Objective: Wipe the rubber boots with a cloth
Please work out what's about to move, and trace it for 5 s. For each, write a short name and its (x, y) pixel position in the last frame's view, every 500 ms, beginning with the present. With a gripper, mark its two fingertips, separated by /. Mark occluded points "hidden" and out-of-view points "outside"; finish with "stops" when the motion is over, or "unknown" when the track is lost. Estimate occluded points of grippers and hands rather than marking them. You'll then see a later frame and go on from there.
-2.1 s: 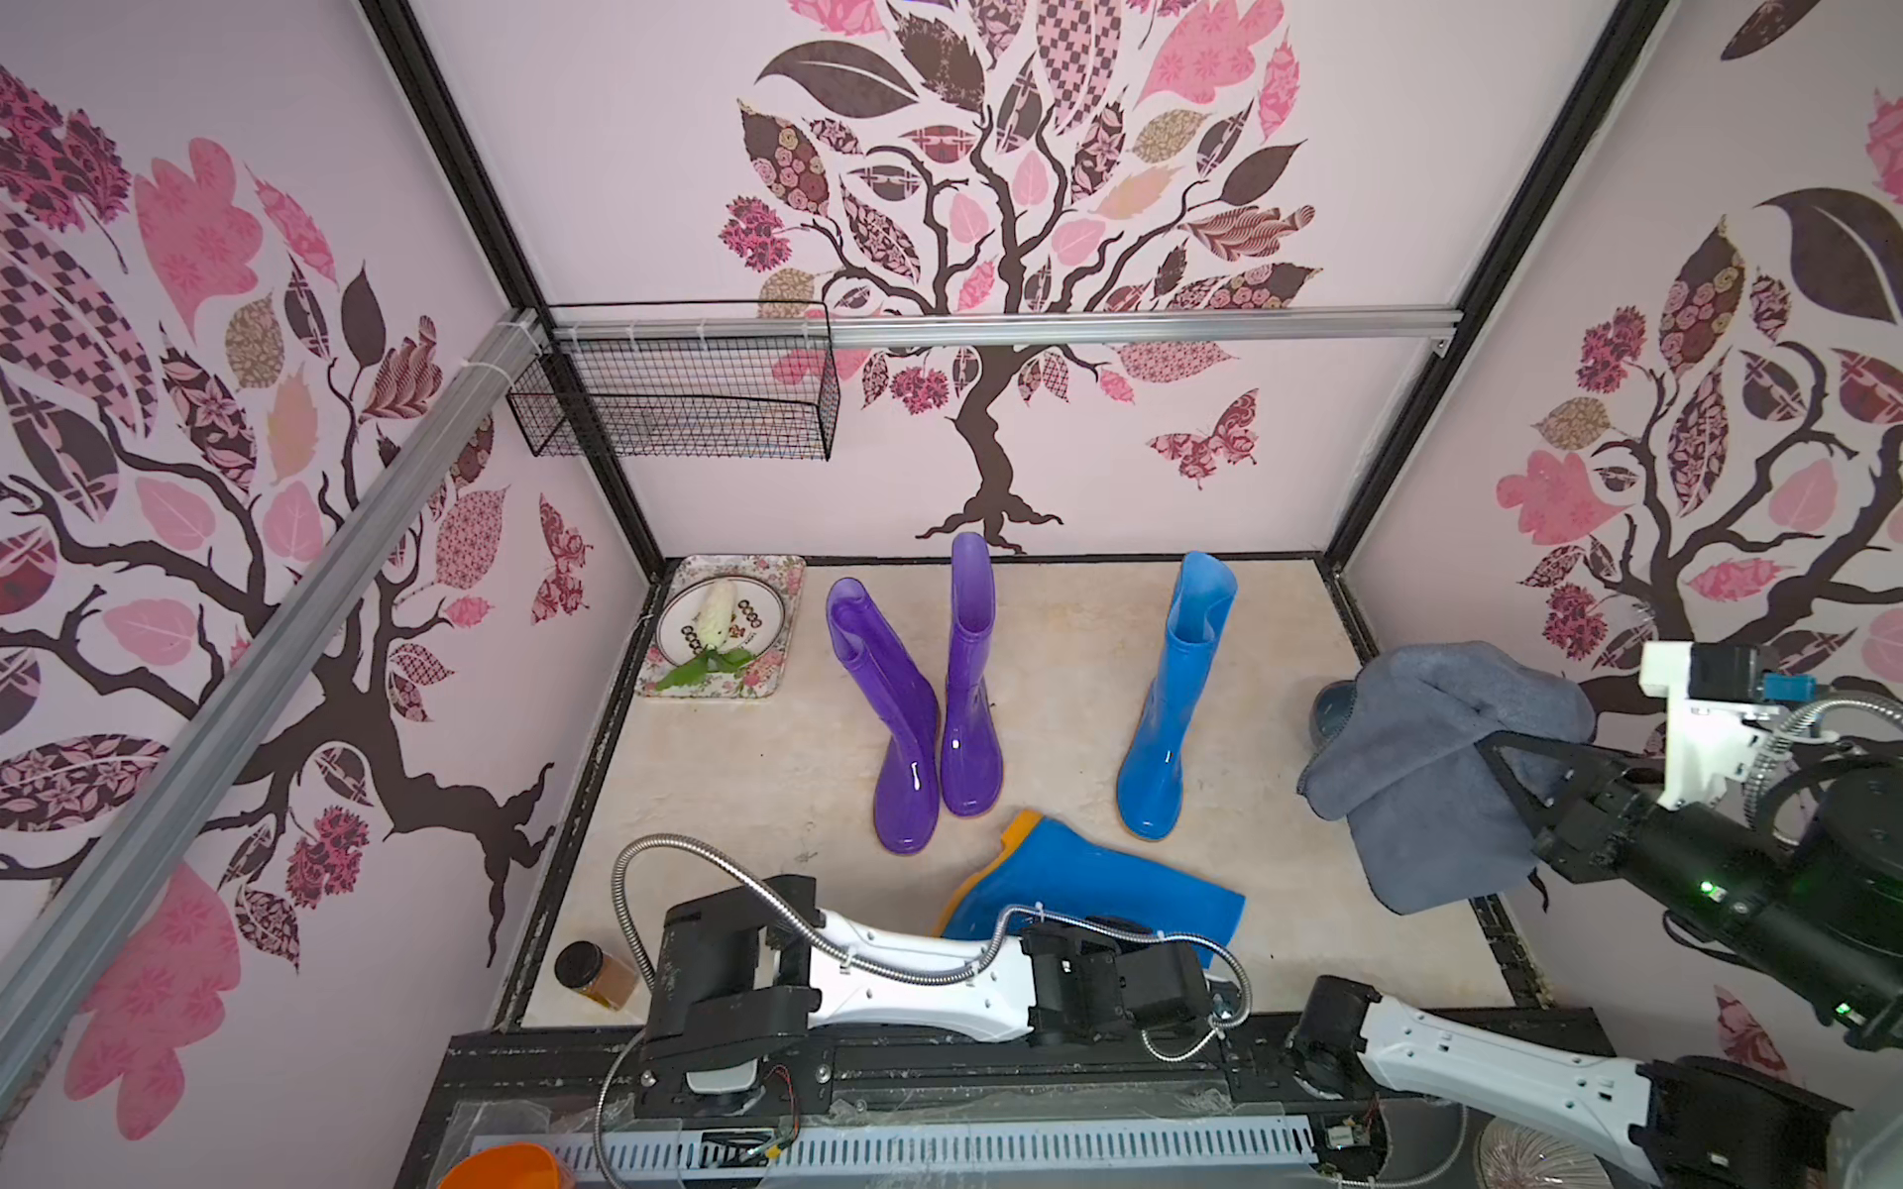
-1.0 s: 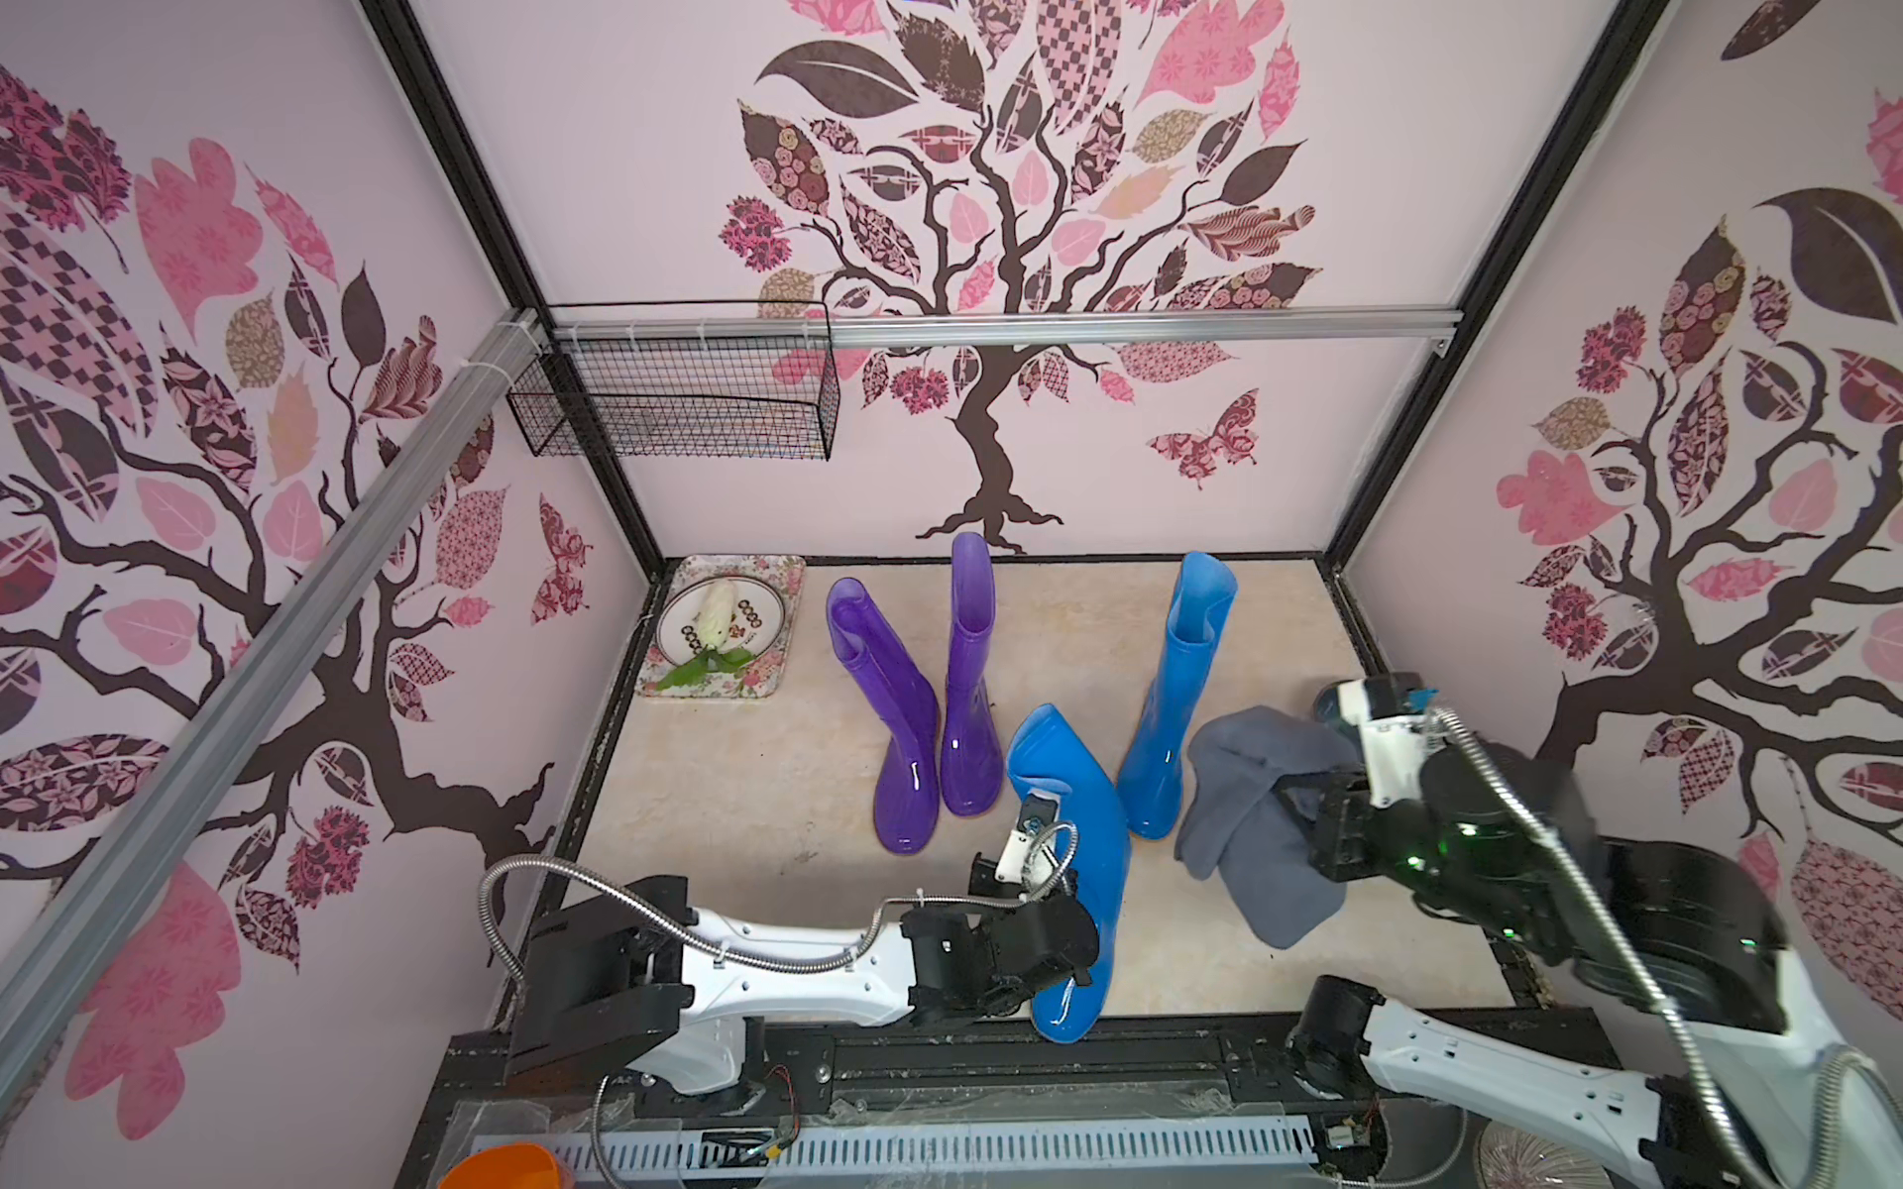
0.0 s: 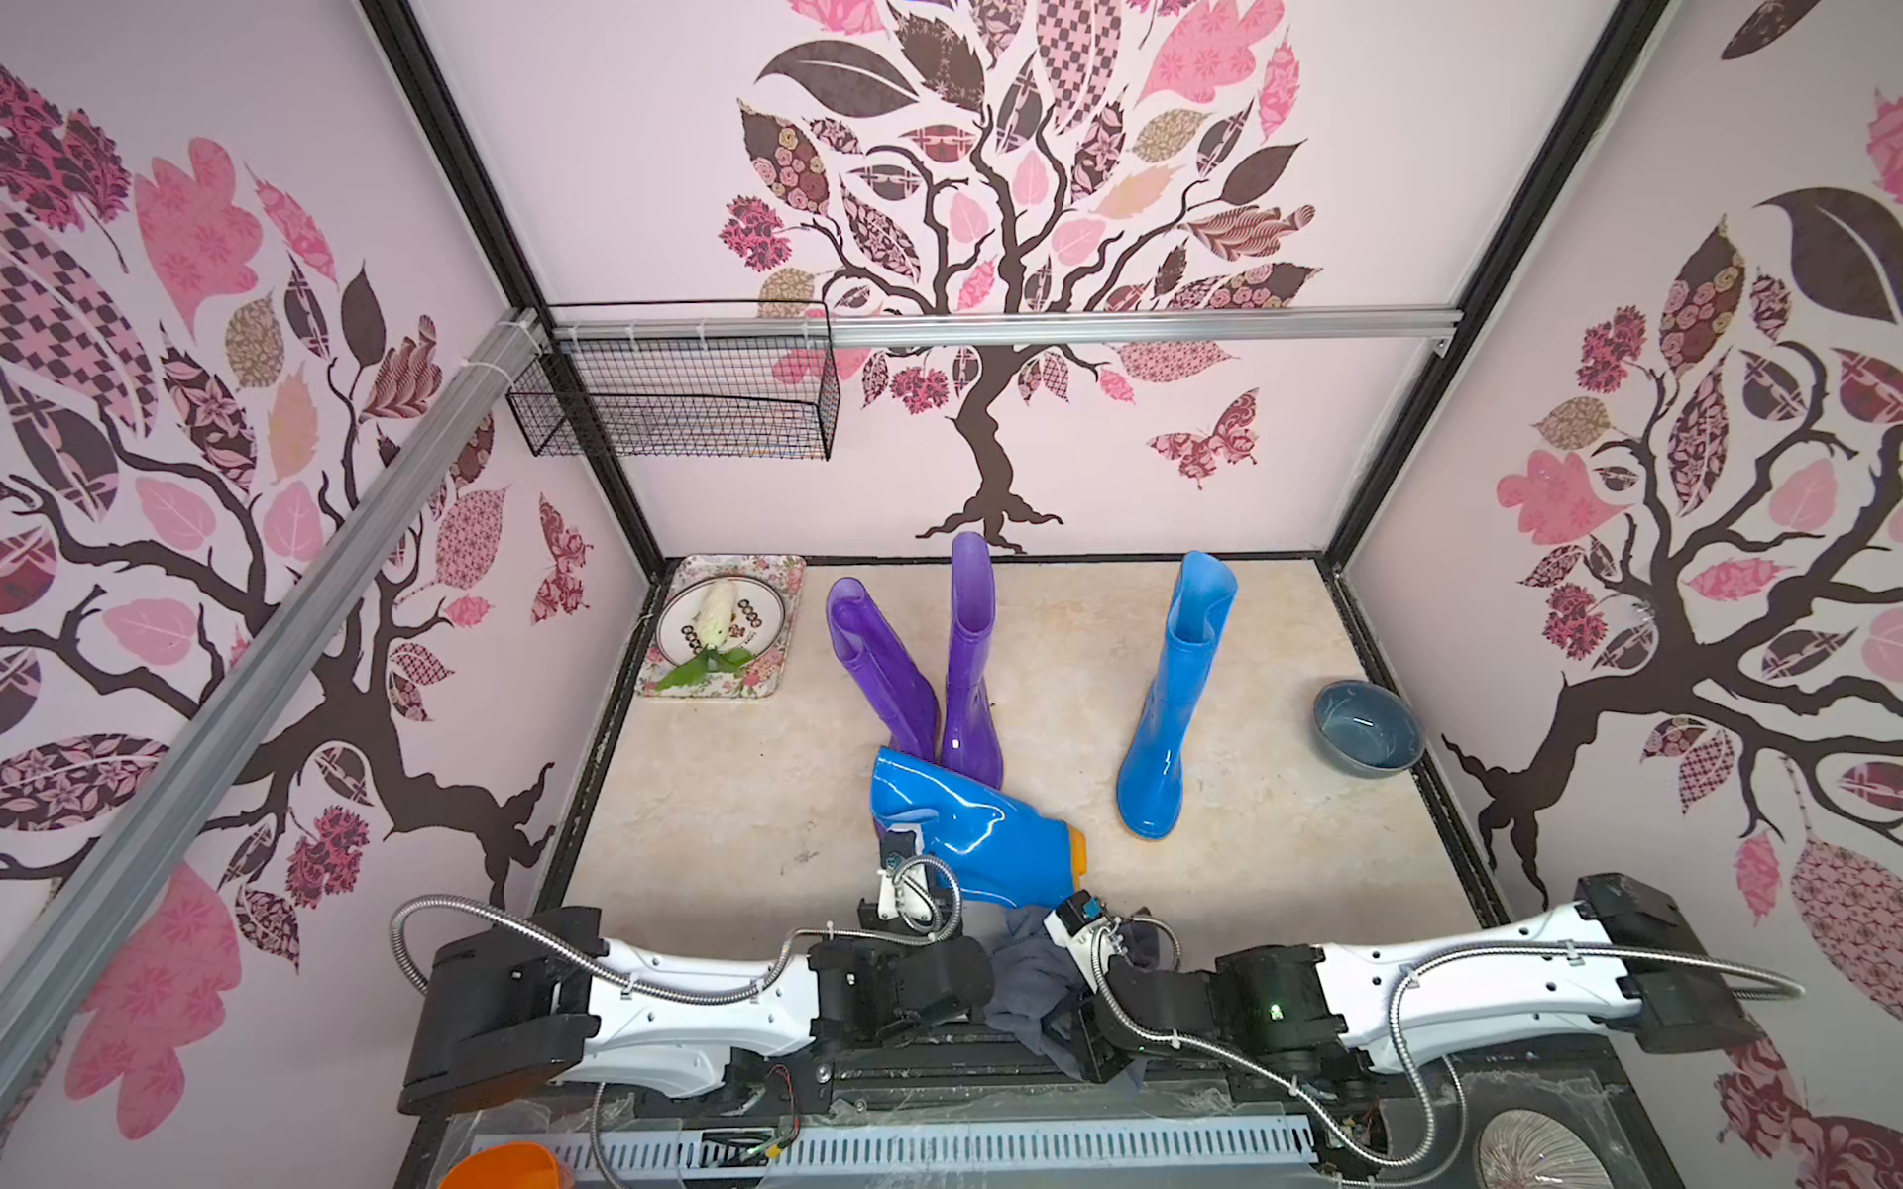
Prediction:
gray cloth: (1050, 990) (1107, 877) (1087, 944) (1082, 880) (1095, 819) (1090, 819) (1081, 815) (1075, 817) (1030, 837) (1006, 849) (1063, 859)
right gripper: (1044, 1008)/(1047, 1026) (1072, 869)/(1073, 887) (1061, 945)/(1061, 963) (1061, 891)/(1061, 908) (1061, 787)/(1061, 805) (1056, 781)/(1056, 798) (1048, 782)/(1048, 800) (1042, 798)/(1044, 813) (977, 805)/(980, 820) (974, 811)/(976, 826) (1089, 846)/(1088, 860)

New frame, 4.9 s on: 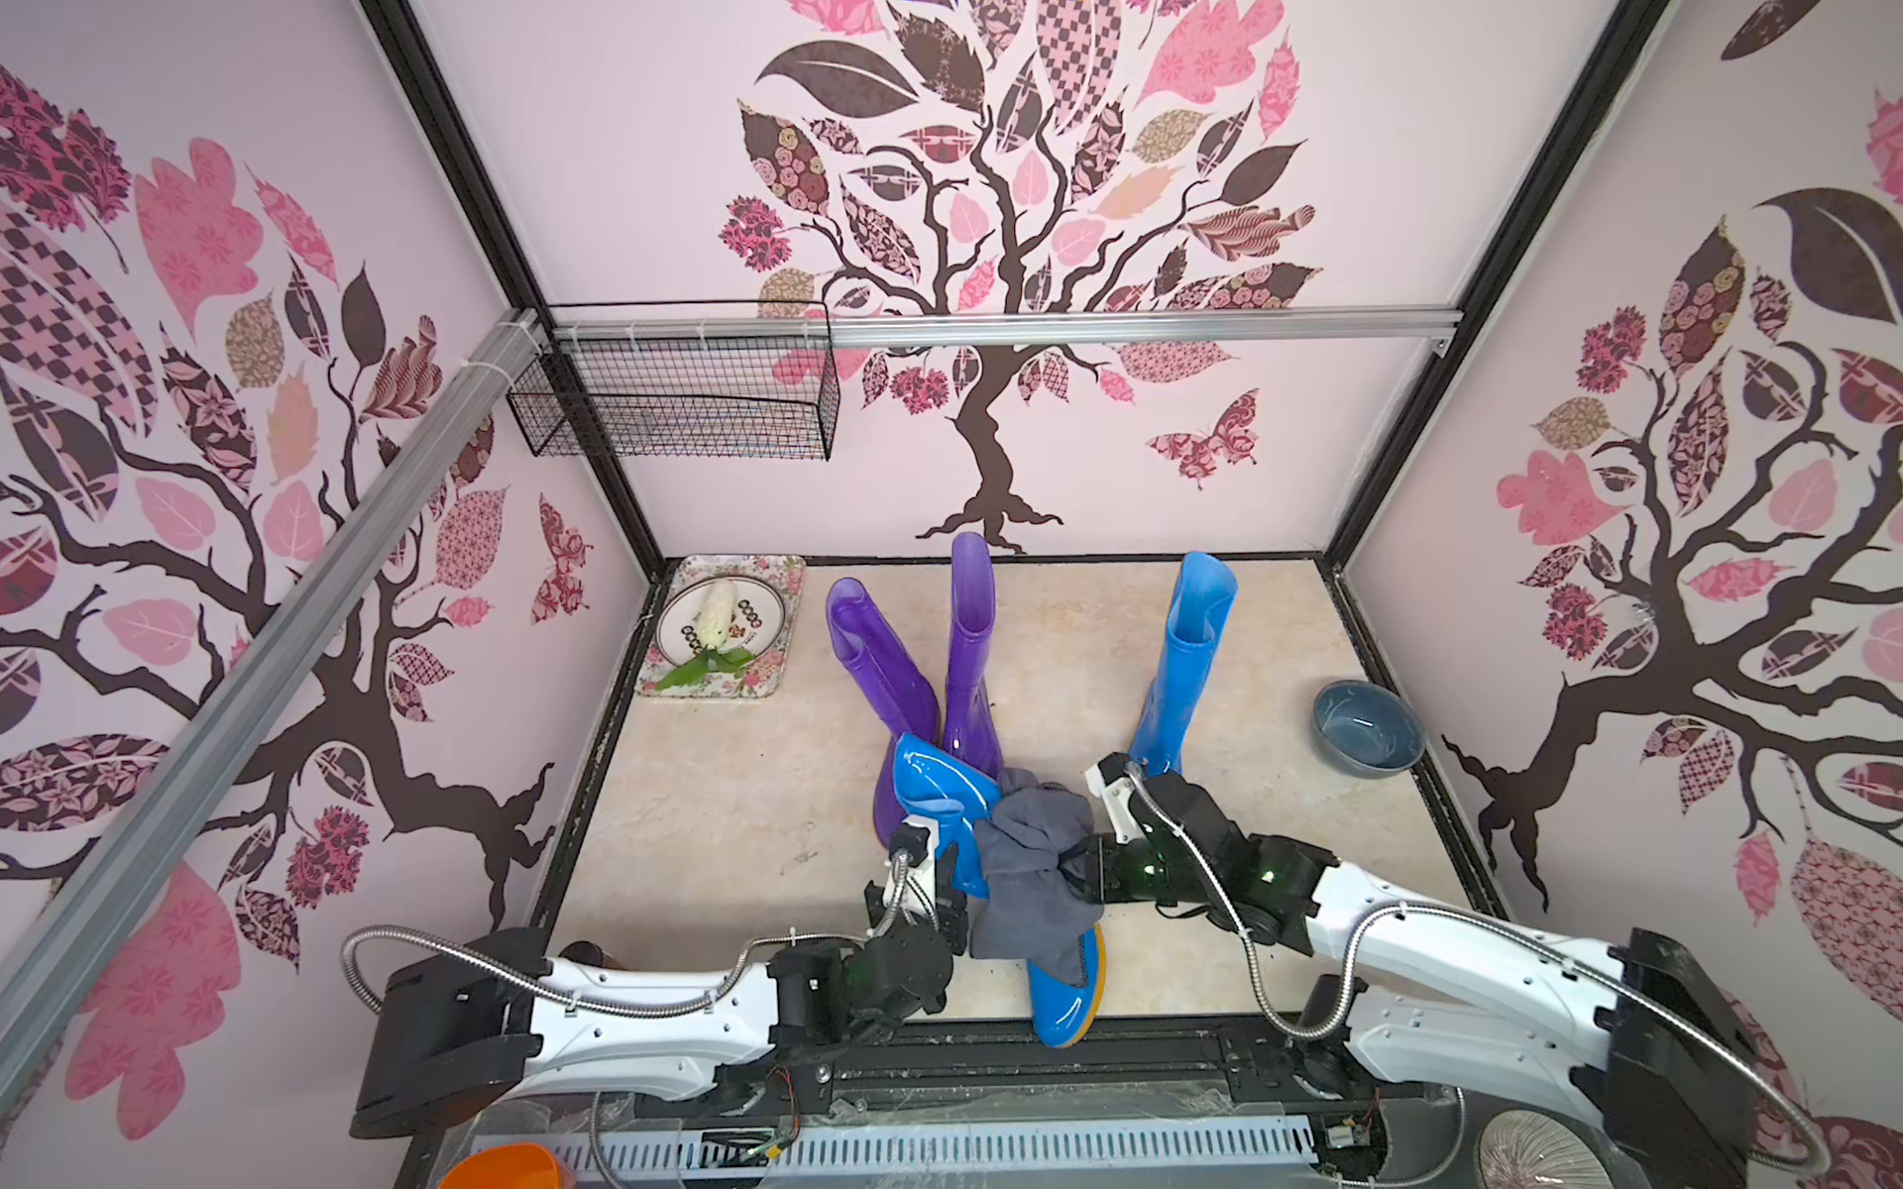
blue rubber boot with orange sole: (1011, 871) (1018, 867) (1026, 864) (1084, 858) (1183, 853) (1235, 799) (1270, 783) (1257, 675) (1253, 645) stops
gray cloth: (1035, 871) (1141, 825) (1248, 779) (1415, 734) (1570, 704) (1619, 700) (1632, 699) (1644, 694) (1636, 692) (1623, 690) (1604, 696)
left gripper: (916, 814)/(937, 817) (954, 810)/(975, 815) (993, 805)/(1013, 812) (1072, 794)/(1093, 803) (1207, 794)/(1228, 806) (1277, 729)/(1295, 744) (1314, 716)/(1332, 731) (1296, 607)/(1314, 619) (1279, 575)/(1298, 586) (1264, 570)/(1284, 579) (1276, 569)/(1309, 587)
right gripper: (1061, 859)/(1061, 874) (1164, 808)/(1161, 822) (1267, 757)/(1260, 770) (1444, 702)/(1435, 713) (1609, 666)/(1600, 678) (1666, 663)/(1654, 675) (1675, 663)/(1663, 675) (1688, 658)/(1676, 670) (1683, 655)/(1671, 667) (1672, 652)/(1661, 664) (1653, 656)/(1641, 668)

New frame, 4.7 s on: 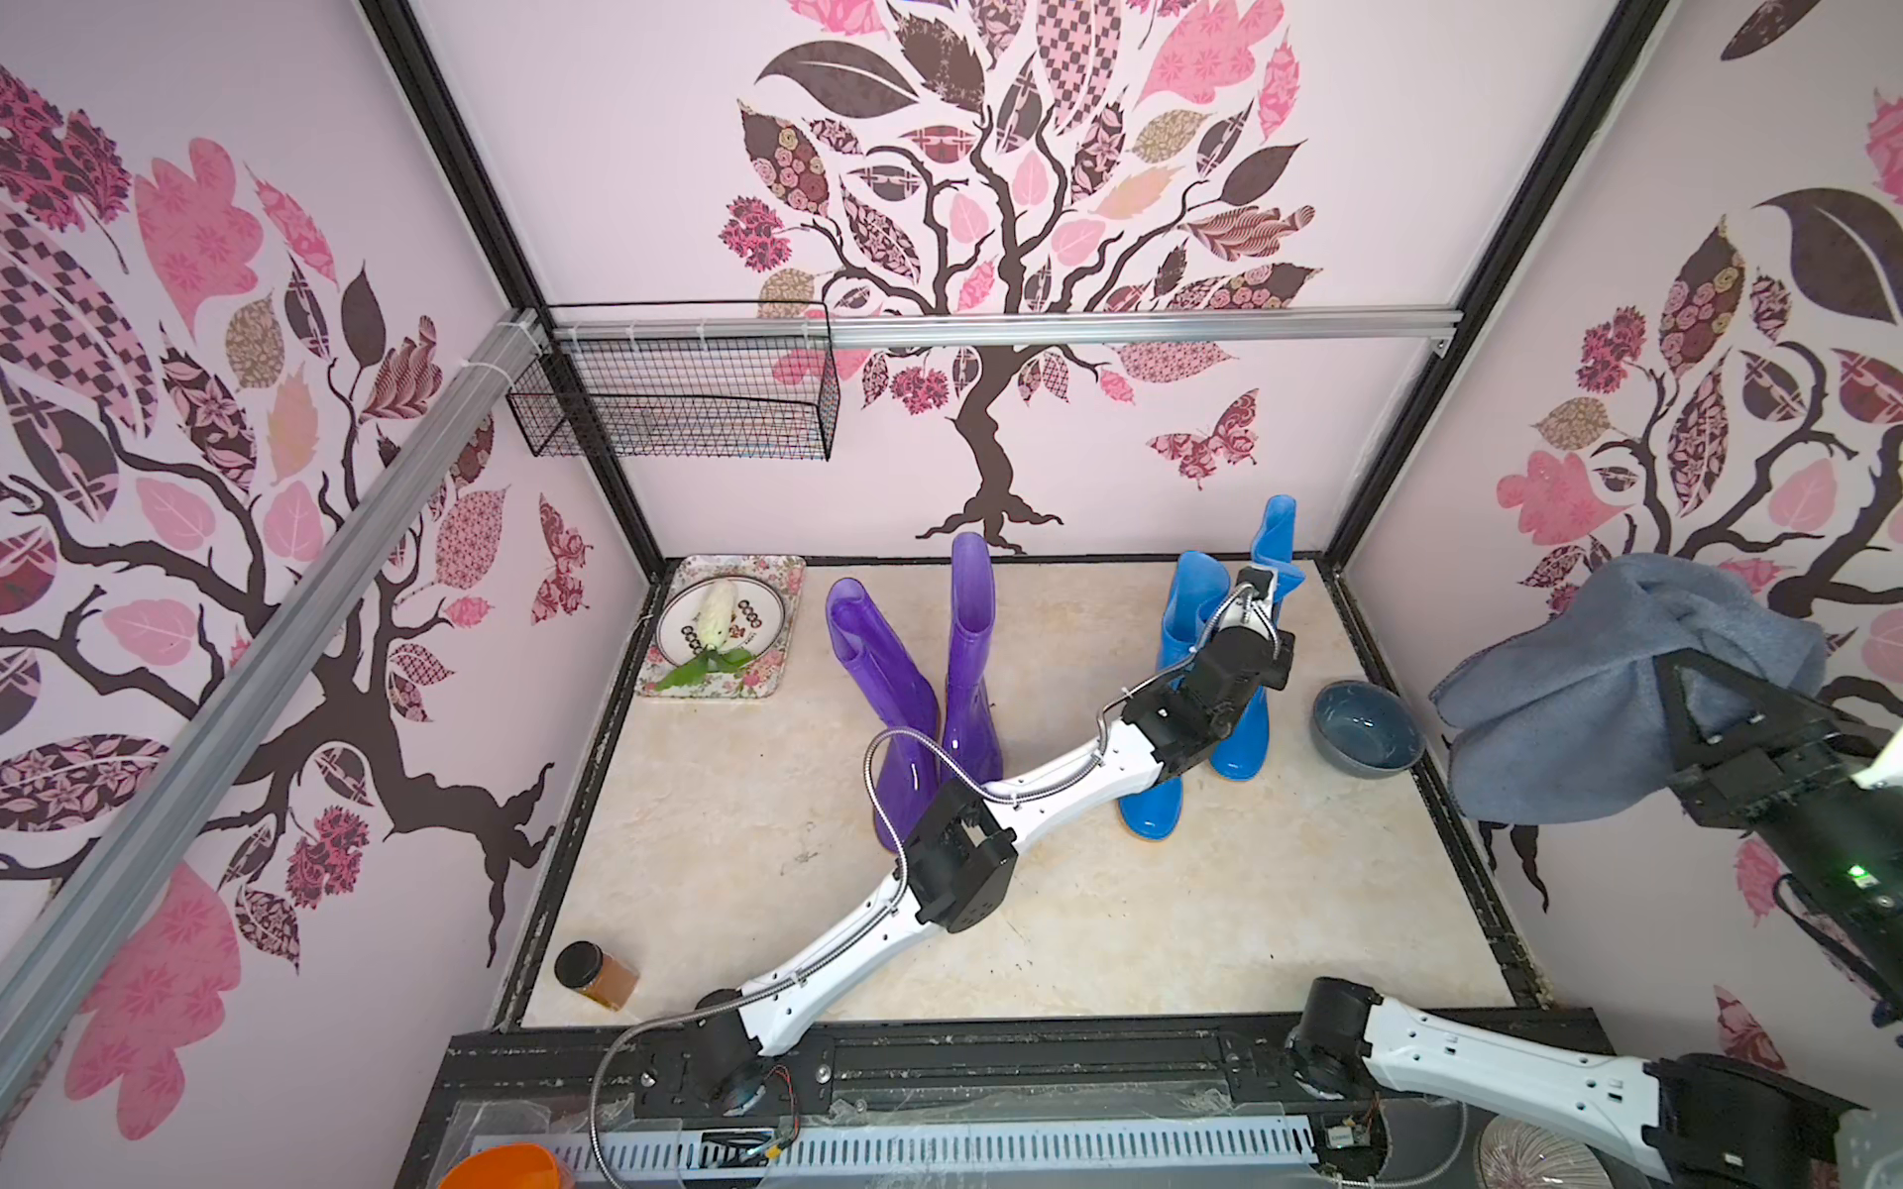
blue rubber boot with orange sole: (1255, 639) (1231, 643) (1222, 645) (1222, 645) (1218, 645) (1216, 641) (1210, 635) stops
blue rubber boot: (1171, 693) (1167, 693) (1168, 693) (1171, 693) (1167, 688) (1160, 651) (1147, 618) (1130, 603) (1113, 598) stops
gray cloth: (1618, 690) (1594, 700) (1551, 715) (1496, 731) (1474, 742) (1455, 750) (1442, 754) (1432, 757) (1330, 791) (1232, 819) (1203, 861)
left gripper: (1258, 568)/(1279, 577) (1287, 570)/(1330, 594) (1253, 595)/(1300, 623) (1175, 636)/(1216, 660) (1179, 609)/(1205, 624) (1180, 571)/(1199, 583) (1166, 545)/(1184, 556) (1141, 532)/(1161, 541) (1119, 522)/(1154, 538) (1084, 546)/(1125, 550) (874, 648)/(916, 634)
right gripper: (1668, 651)/(1656, 663) (1643, 659)/(1631, 671) (1592, 673)/(1580, 685) (1525, 690)/(1513, 702) (1504, 700)/(1492, 712) (1483, 708)/(1473, 720) (1470, 712)/(1461, 724) (1462, 716)/(1453, 728) (1346, 752)/(1337, 764) (1234, 778)/(1239, 832) (1189, 784)/(1198, 849)

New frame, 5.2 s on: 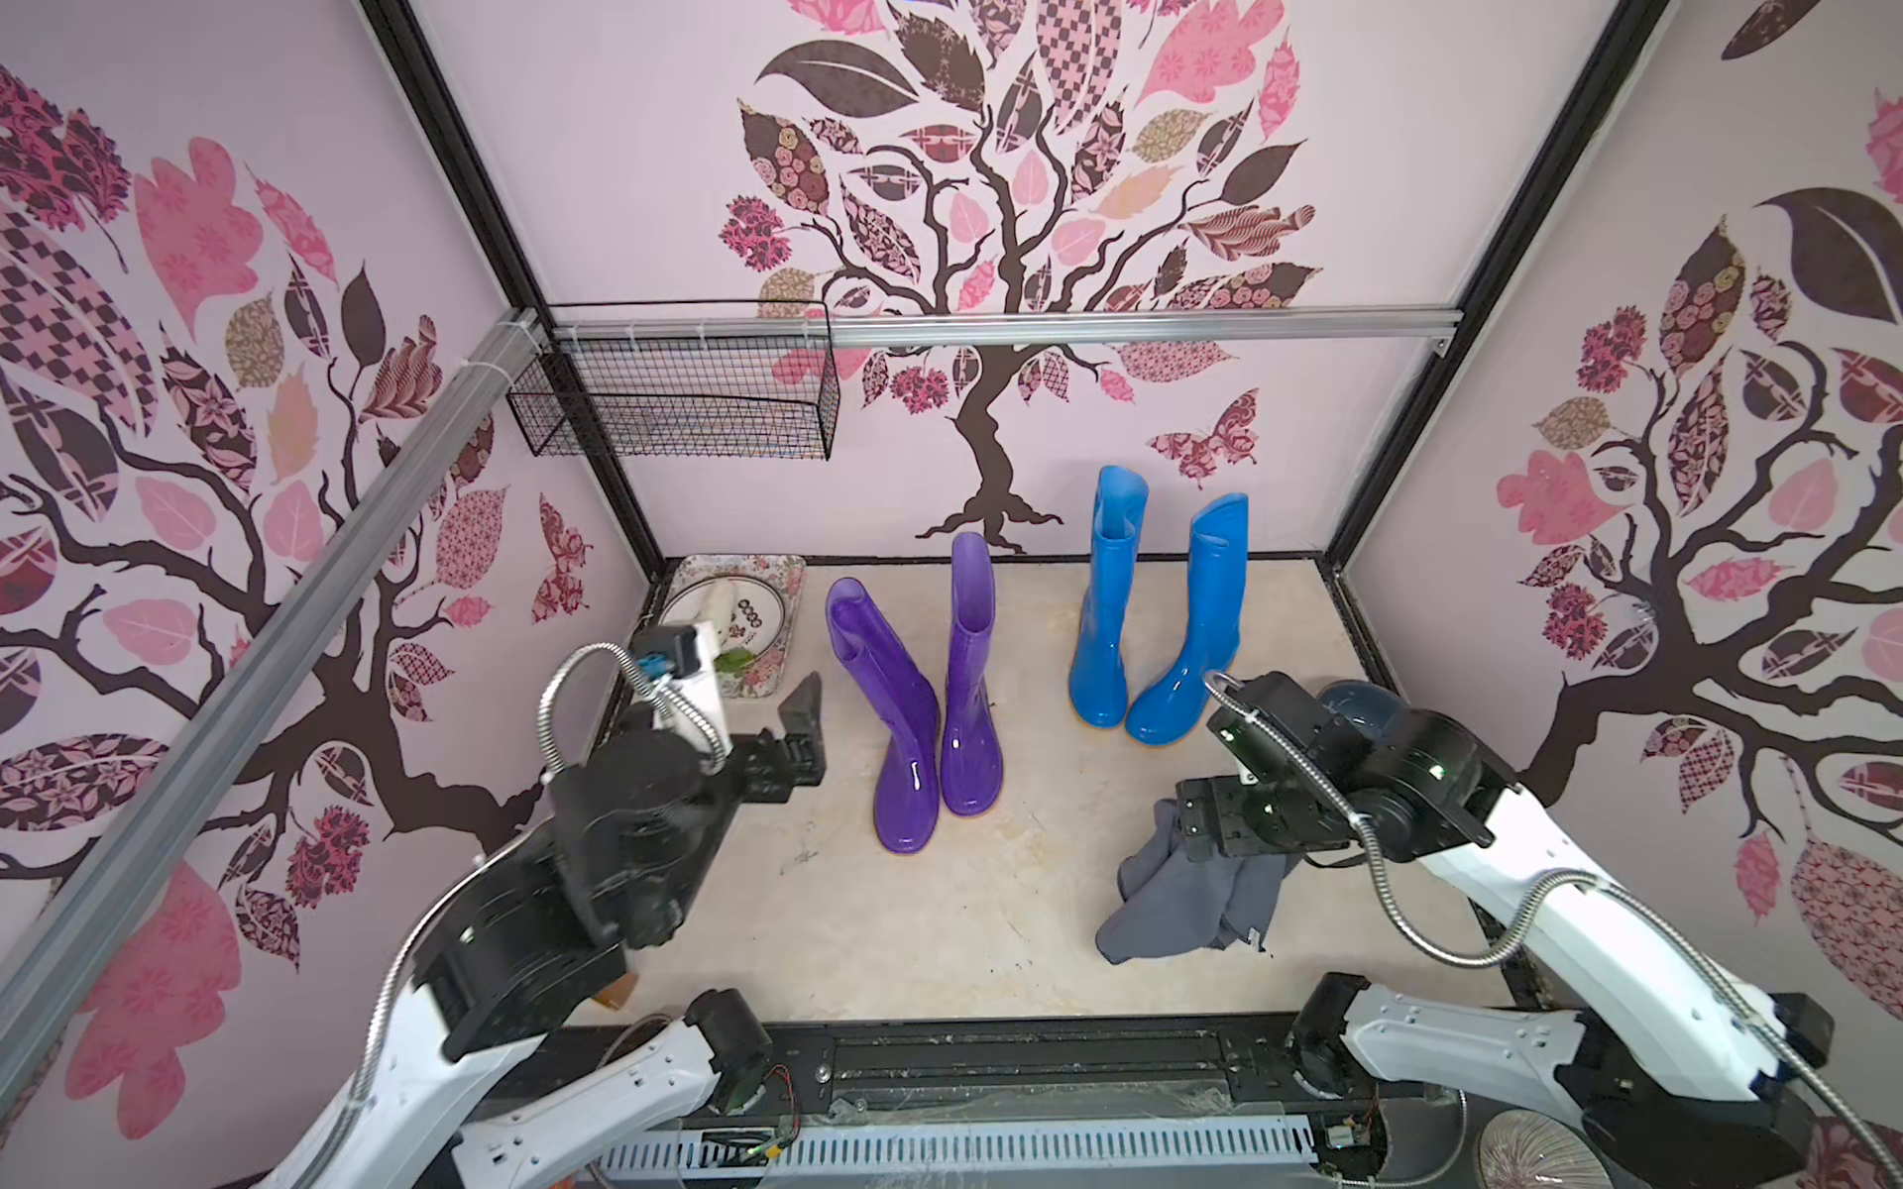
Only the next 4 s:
left gripper: (773, 696)/(815, 675) (779, 782)/(847, 803) (998, 802)/(1033, 827) (1146, 832)/(1161, 863) (1186, 877)/(1201, 919) (993, 773)/(1029, 785) (756, 740)/(843, 726) (682, 743)/(785, 731) (690, 726)/(785, 711)
right gripper: (1178, 785)/(1186, 850) (1151, 782)/(1166, 847) (1158, 763)/(1173, 829) (1168, 743)/(1178, 793) (1180, 719)/(1180, 731) (1198, 691)/(1194, 733) (1213, 722)/(1270, 748) (1225, 720)/(1323, 730) (1223, 712)/(1325, 728)

